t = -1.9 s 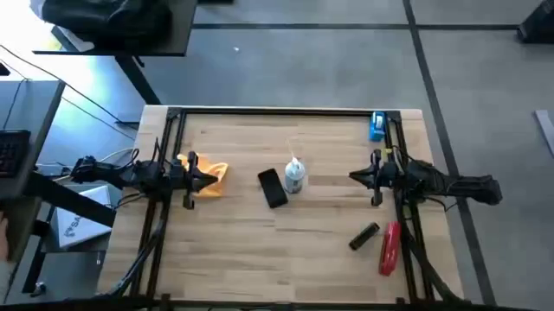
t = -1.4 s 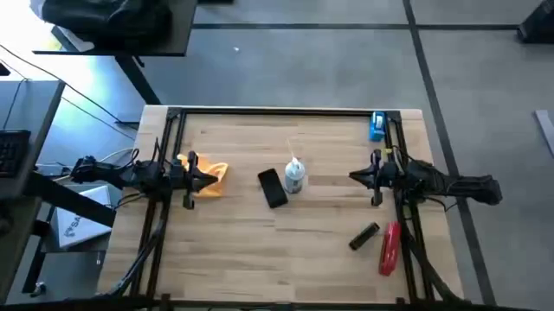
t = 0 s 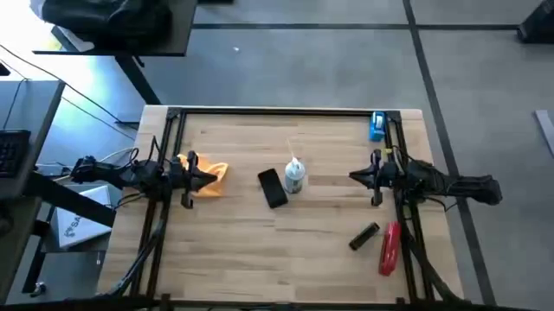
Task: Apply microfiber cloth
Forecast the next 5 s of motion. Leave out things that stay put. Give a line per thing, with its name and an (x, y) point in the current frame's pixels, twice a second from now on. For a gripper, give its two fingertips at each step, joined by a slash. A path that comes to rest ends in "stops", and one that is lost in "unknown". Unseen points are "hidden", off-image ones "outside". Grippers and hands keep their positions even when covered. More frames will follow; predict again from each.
black smartphone: (273, 187) (273, 187) (273, 190) (272, 203) (271, 216) (268, 228) (263, 239) (263, 239) (263, 239) (261, 239) (255, 239)
left gripper: (217, 177)/(217, 179) (228, 175)/(228, 177) (239, 176)/(240, 180) (251, 195)/(254, 201) (263, 213)/(268, 222) (257, 227)/(263, 236) (241, 239)/(245, 244) (253, 242)/(257, 247) (254, 240)/(258, 244) (249, 236)/(254, 241) (247, 235)/(256, 243)
right gripper: (349, 174)/(349, 176) (347, 169)/(347, 171) (343, 169)/(343, 172) (333, 190)/(333, 192) (322, 210)/(322, 213) (303, 226)/(305, 231) (280, 239)/(283, 248) (277, 235)/(281, 247) (275, 233)/(280, 247) (267, 231)/(273, 247) (262, 231)/(268, 245)

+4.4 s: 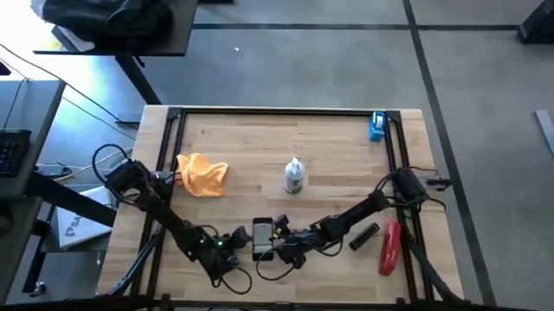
black smartphone: (262, 239) (256, 239) (254, 238) (258, 236) (265, 232) (272, 227) (276, 221) (279, 217) stops
left gripper: (249, 237)/(254, 241) (247, 235)/(255, 243) (248, 235)/(256, 243) (255, 233)/(261, 239) (265, 229)/(268, 235) (275, 225)/(276, 230) (280, 220)/(280, 224) (278, 215)/(278, 226) (277, 211)/(277, 226) (273, 208)/(273, 222) (274, 208)/(274, 220)
right gripper: (268, 231)/(274, 247) (263, 231)/(269, 245) (263, 231)/(269, 246) (267, 228)/(271, 243) (272, 223)/(275, 238) (277, 218)/(278, 233) (277, 215)/(279, 226) (274, 216)/(275, 220) stops

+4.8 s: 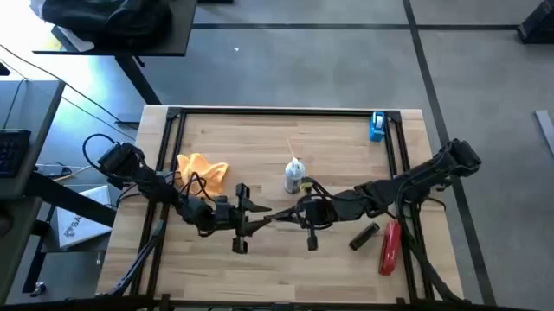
black smartphone: (279, 217) (279, 216) (277, 214) (275, 214) (273, 213) (272, 213) (258, 204) (250, 184) (250, 160) (249, 143) (250, 132)
white spray can with straw: (294, 176) (294, 176) (294, 176) (294, 176) (294, 176) (294, 176) (294, 176) (294, 176) (294, 176) (291, 182) (286, 188)
left gripper: (272, 209)/(272, 220) (276, 207)/(276, 219) (278, 208)/(276, 214) (279, 205)/(278, 215) (281, 204)/(279, 216) (282, 206)/(280, 215) (264, 197)/(263, 202) (254, 176)/(253, 181) (253, 151)/(254, 156) (252, 133)/(253, 138) (254, 122)/(255, 127)
right gripper: (273, 215)/(274, 219) (273, 214)/(274, 218) (272, 213)/(273, 217) (269, 212)/(270, 216) (267, 211)/(267, 216) (267, 208)/(267, 217) (283, 192)/(284, 207) (297, 168)/(296, 182) (299, 157)/(298, 168) (296, 163)/(296, 170) (285, 171)/(287, 175)

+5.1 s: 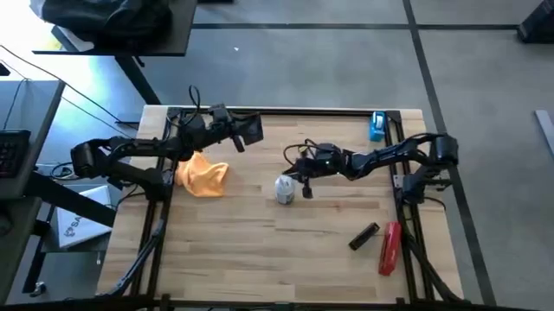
black smartphone: (251, 130) (251, 136) (251, 142) (251, 147) (250, 152) (250, 154) (250, 154) (254, 154) (262, 154) (263, 155) (258, 153)
white spray can with straw: (285, 189) (284, 196) (283, 202) stops
left gripper: (255, 120)/(255, 125) (254, 127)/(255, 132) (253, 133)/(254, 139) (252, 140)/(253, 145) (251, 145)/(252, 150) (251, 147)/(252, 152) (251, 147)/(252, 152) (256, 146)/(257, 151) (262, 145)/(264, 150) (261, 146)/(263, 152) (256, 146)/(257, 152)
right gripper: (282, 172)/(285, 176) (280, 175)/(283, 179) (278, 177)/(281, 181) (276, 182)/(279, 186) (274, 189)/(277, 192) stops

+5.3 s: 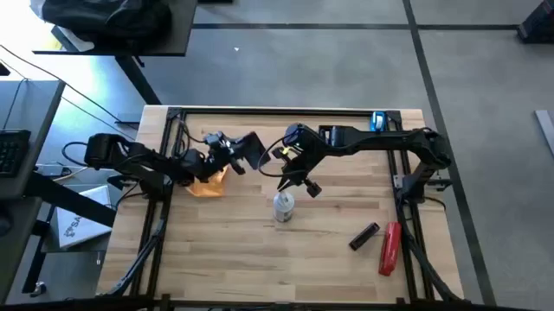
black smartphone: (254, 151) (259, 161) (255, 155) (263, 148) (271, 146) (265, 155) (263, 156) (264, 154) (265, 157) stops
left gripper: (251, 144)/(253, 149) (265, 151)/(266, 156) (262, 155)/(265, 159) (267, 160)/(269, 164) (276, 159)/(278, 163) (272, 168)/(274, 172) stops

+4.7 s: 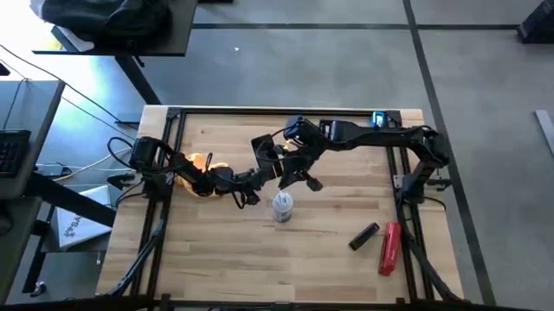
left gripper: (271, 170)/(273, 174) (272, 170)/(274, 174) (274, 171)/(276, 175) (275, 173)/(276, 176) (275, 174)/(277, 178) (275, 177)/(277, 180) stops
right gripper: (278, 187)/(280, 189) (278, 190)/(281, 193) (278, 189)/(281, 192) (279, 189)/(282, 192) (279, 190)/(282, 192) (279, 191)/(282, 193) (278, 188)/(282, 191) (289, 191)/(293, 195) (289, 200)/(293, 205) (279, 223)/(284, 231) (287, 219)/(292, 227)

